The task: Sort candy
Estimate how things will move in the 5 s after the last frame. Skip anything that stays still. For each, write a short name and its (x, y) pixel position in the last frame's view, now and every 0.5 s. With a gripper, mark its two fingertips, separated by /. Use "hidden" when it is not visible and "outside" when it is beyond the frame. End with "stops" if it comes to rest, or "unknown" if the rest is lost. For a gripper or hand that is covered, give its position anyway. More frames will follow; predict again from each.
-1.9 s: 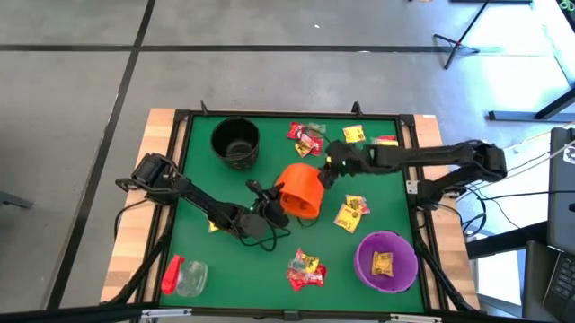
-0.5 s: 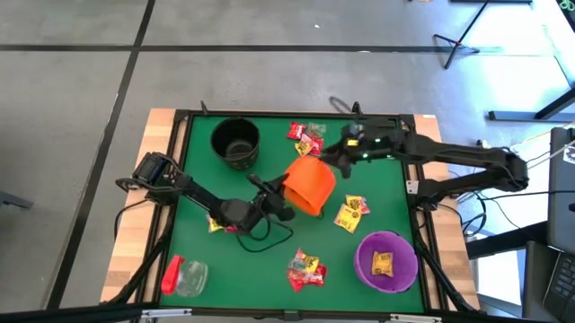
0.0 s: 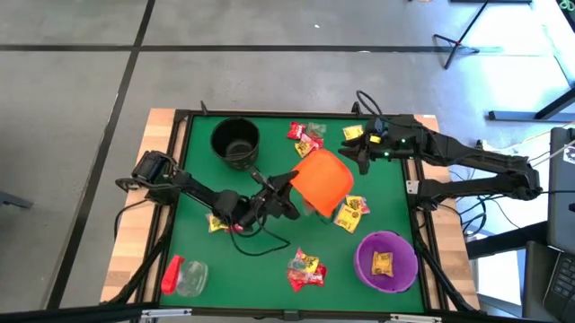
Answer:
orange plastic bucket: (322, 182) (317, 180) (315, 179) (318, 179) (310, 181) (301, 182) (297, 182) (298, 180) (298, 182) (297, 192) (304, 187)
red candy packet: hidden hidden hidden hidden hidden hidden (299, 188) (300, 185) (300, 189) (299, 203) (297, 199)
small red wrapped candy: (308, 205) (282, 226) stops
green candy in clear wrapper: (306, 211) (294, 214) (294, 214) (294, 214) (294, 214) (294, 214) (294, 214) (294, 214) (294, 216) stops
robot's left gripper: (297, 172)/(297, 172) (301, 170)/(301, 170) (296, 167)/(296, 167) (299, 167)/(299, 167) (307, 168)/(307, 168) (300, 155)/(300, 155) (290, 162)/(290, 162) (297, 139)/(297, 139) (295, 167)/(295, 167) (294, 172)/(294, 172) (292, 164)/(295, 172)
robot's right gripper: (338, 150)/(342, 144) (337, 151)/(341, 144) (337, 153)/(341, 146) (336, 168)/(338, 159) (336, 169)/(339, 160) (336, 176)/(338, 167) stops

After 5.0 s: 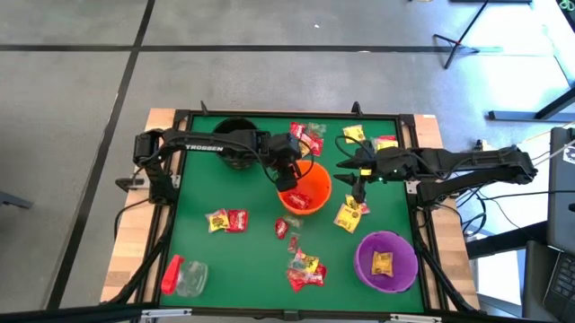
small red wrapped candy: (281, 228) (281, 228) (282, 228) (282, 227) (283, 227) hidden hidden hidden (299, 193) stops
robot's left gripper: (292, 164)/(295, 172) (293, 164)/(294, 176) (284, 233)/(280, 243) (280, 224)/(275, 233) (282, 231)/(277, 238) (283, 236)/(283, 236) (297, 211)/(297, 211) (304, 181)/(300, 189) (301, 237)/(294, 245) (297, 246)/(288, 251) (295, 246)/(287, 251)

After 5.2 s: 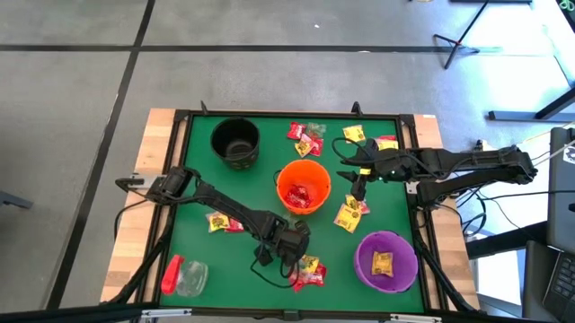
green candy in clear wrapper: (293, 221) (293, 221) (293, 221) (293, 221) (293, 221) (293, 221) (293, 221) (293, 221) (293, 221) (293, 222) (288, 234)
robot's left gripper: (293, 248)/(290, 250) (296, 241)/(296, 241) (263, 143)/(263, 144) (238, 136)/(239, 137) (248, 138)/(251, 147) (279, 207)/(277, 219) (284, 220)/(285, 230) (284, 215)/(286, 224) (286, 211)/(288, 221) (286, 216)/(287, 221) (285, 229)/(285, 230)

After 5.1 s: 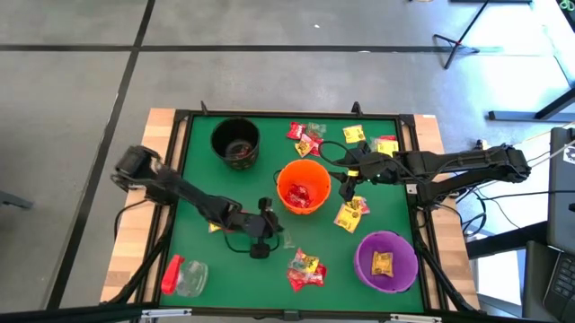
green candy in clear wrapper: (287, 238) (261, 184) (233, 133) (229, 127) (229, 129) (237, 148) stops
robot's left gripper: (284, 231)/(284, 231) (259, 183)/(259, 183) (223, 124)/(223, 124) (226, 138)/(226, 138) (225, 131)/(227, 132) (230, 133)/(236, 141) (244, 170)/(244, 182) (242, 185)/(240, 197) stops
robot's right gripper: (328, 173)/(332, 163) (328, 174)/(332, 164) (326, 173)/(331, 164) (326, 173)/(330, 163) (326, 173)/(330, 163) (325, 172)/(330, 163) (318, 187)/(319, 176) (314, 230)/(312, 218) (307, 271)/(303, 259) (299, 271)/(297, 260) (301, 265)/(300, 255)

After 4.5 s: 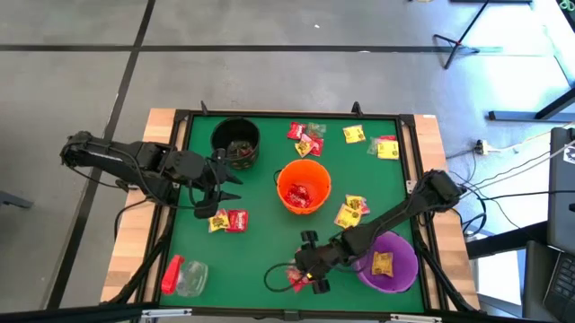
blue candy in clear wrapper: (297, 265) (292, 256) (287, 247) (280, 232) (272, 208) (265, 187) (264, 184) (264, 184) (259, 175) (248, 152) (237, 129)
robot's left gripper: (243, 185)/(240, 198) (243, 185)/(241, 197) (243, 185)/(241, 197) (243, 185)/(241, 197) (247, 184)/(246, 196) (251, 180)/(250, 193) (260, 183)/(259, 195) (262, 180)/(263, 191) (263, 186)/(263, 187) (262, 184)/(262, 184) (236, 134)/(236, 134)
robot's right gripper: (299, 273)/(297, 261) (301, 265)/(300, 255) (296, 259)/(296, 258) (279, 231)/(279, 231) (269, 200)/(269, 200) (269, 187)/(269, 187) (268, 186)/(268, 186) (268, 186)/(269, 186) (269, 186)/(269, 186) (278, 188)/(279, 181) (297, 186)/(301, 173)

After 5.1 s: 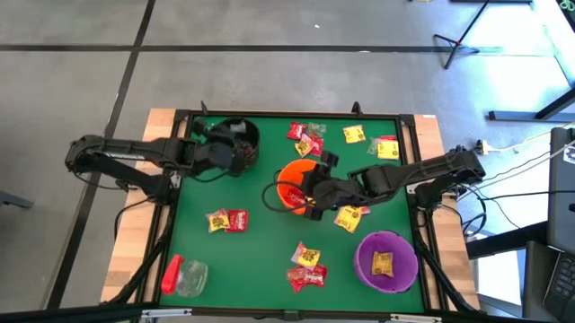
blue candy in clear wrapper: (237, 127) hidden (239, 148) stops
red candy packet: (235, 221) (235, 221) (235, 221) hidden hidden (242, 216) (242, 211) hidden hidden hidden (244, 211)
robot's left gripper: (236, 132)/(236, 132) (232, 133)/(238, 139) (240, 187)/(241, 195) (239, 220)/(239, 229) (238, 229)/(238, 238) (241, 227)/(241, 231) (245, 218)/(245, 218) (241, 209)/(241, 212) (246, 196)/(246, 206) (241, 206)/(243, 215) (240, 207)/(243, 221)
robot's right gripper: (298, 187)/(302, 175) (299, 188)/(303, 176) (309, 201)/(312, 190) (312, 207)/(315, 196) (310, 209)/(313, 198) (309, 209)/(313, 198) (309, 211)/(313, 200) (308, 211)/(312, 200) (309, 218)/(312, 206) (306, 220)/(308, 208) (304, 220)/(306, 208)

